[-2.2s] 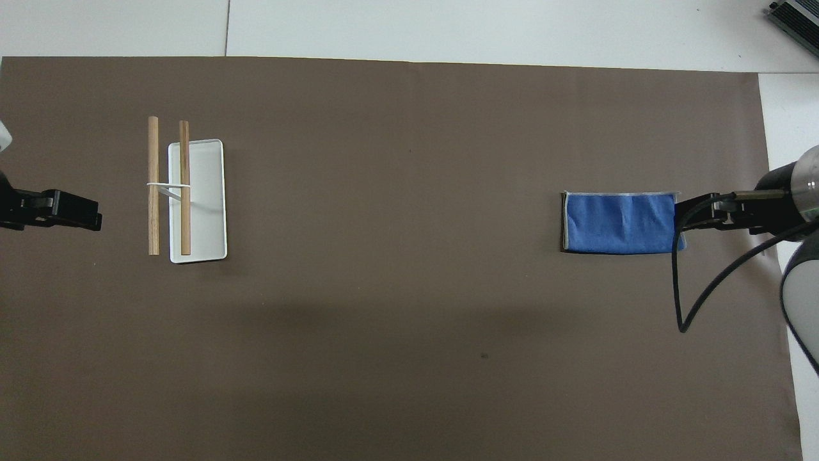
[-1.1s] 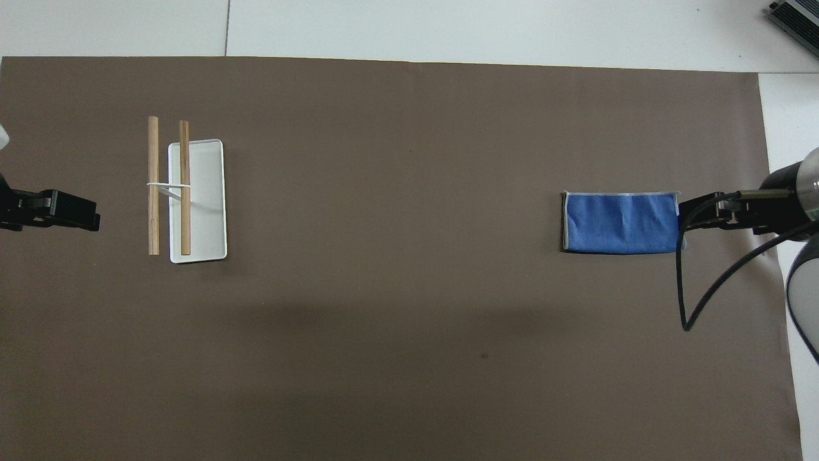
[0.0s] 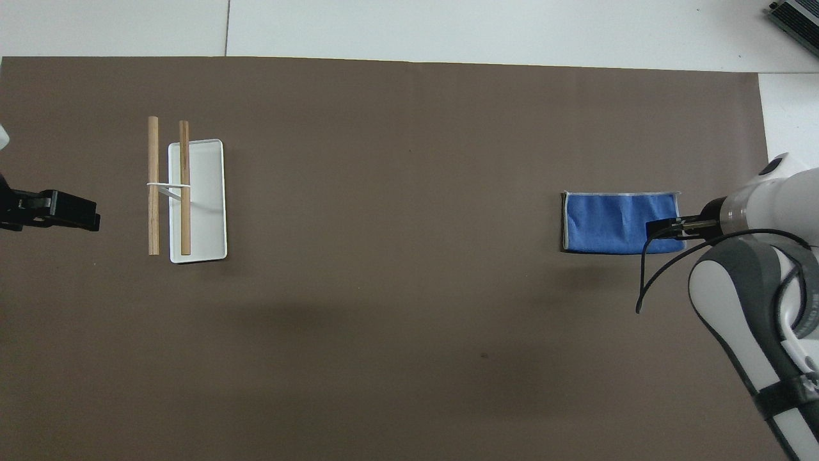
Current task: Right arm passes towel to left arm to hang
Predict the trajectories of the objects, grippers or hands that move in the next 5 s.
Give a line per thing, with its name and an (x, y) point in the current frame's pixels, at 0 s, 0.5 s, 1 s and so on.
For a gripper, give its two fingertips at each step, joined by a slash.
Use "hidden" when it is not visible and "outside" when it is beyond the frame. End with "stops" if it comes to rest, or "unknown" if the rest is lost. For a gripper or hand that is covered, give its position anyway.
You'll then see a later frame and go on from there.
blue towel: (622, 223) (622, 223) (622, 223) (622, 223) (615, 216) (608, 209) (564, 204) (524, 203) (477, 200) (436, 196) (409, 177)
robot's left gripper: (92, 222)/(20, 223) (92, 222)/(20, 223) (92, 222)/(20, 223) (98, 223)/(25, 222) (107, 220)/(37, 219) (152, 197)/(93, 217) (233, 168)/(194, 213) (264, 155)/(244, 209) (328, 137)/(331, 196) (360, 142)/(367, 199) (374, 160)/(382, 215)
robot's right gripper: (704, 231)/(652, 233) (676, 215)/(629, 218) (661, 218)/(617, 221) (654, 224)/(612, 227) (634, 222)/(625, 222) (626, 211)/(624, 211) (583, 207)/(581, 207) (543, 208)/(541, 207) (490, 206)/(489, 205) (452, 201)/(451, 200) (413, 183)/(411, 181)

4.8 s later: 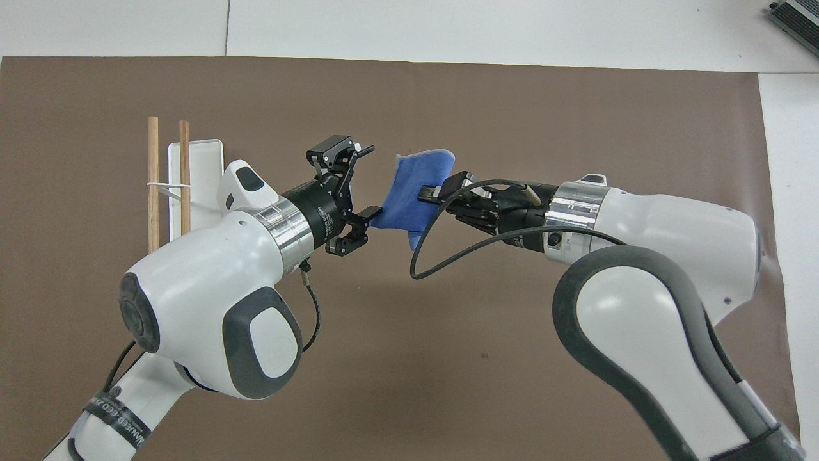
blue towel: (415, 193) (404, 162) (401, 163) (385, 182) (384, 178) (383, 177) (381, 177) (383, 177) (384, 176) (380, 166) (317, 175)
robot's left gripper: (368, 148)/(377, 204) (374, 164)/(381, 219) (373, 163)/(381, 218) (375, 151)/(387, 208) (359, 140)/(370, 197) (348, 133)/(354, 190) (337, 128)/(342, 184) (346, 135)/(349, 188) (353, 158)/(353, 163) (345, 156)/(345, 157) (305, 124)/(305, 125)
robot's right gripper: (422, 195)/(421, 194) (412, 162)/(411, 160) (408, 161)/(407, 159) (386, 180)/(385, 178) (390, 178)/(389, 176) (393, 177)/(392, 176) (394, 177)/(392, 176) (394, 177)/(393, 176) (394, 177)/(393, 175) (394, 177)/(393, 175) (403, 182)/(393, 171)

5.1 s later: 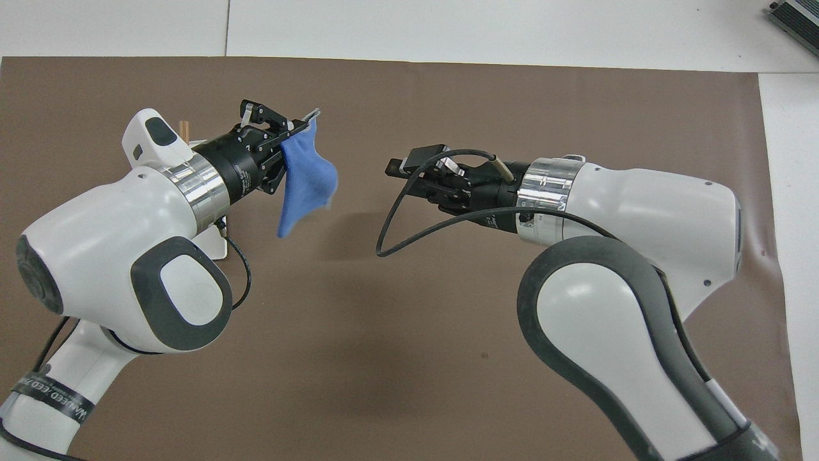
blue towel: (306, 177) (295, 166) (189, 154) (169, 162) (165, 173) (166, 179) (179, 179) stops
robot's left gripper: (300, 123)/(300, 124) (258, 110)/(258, 111) (173, 103)/(173, 104) (101, 107)/(101, 108) (95, 151)/(95, 152) (93, 173)/(94, 180) (77, 156)/(87, 201) (84, 152)/(81, 199) (59, 158)/(23, 197) (15, 182)/outside (32, 195)/outside
robot's right gripper: (406, 184)/(392, 169) (443, 189)/(409, 156) (552, 208)/(511, 187) (653, 233)/(593, 223) (701, 221)/(632, 215) (700, 218)/(631, 217) (708, 218)/(640, 220) (718, 215)/(649, 217) (747, 214)/(677, 214) (769, 218)/(697, 219) (764, 218)/(692, 220)

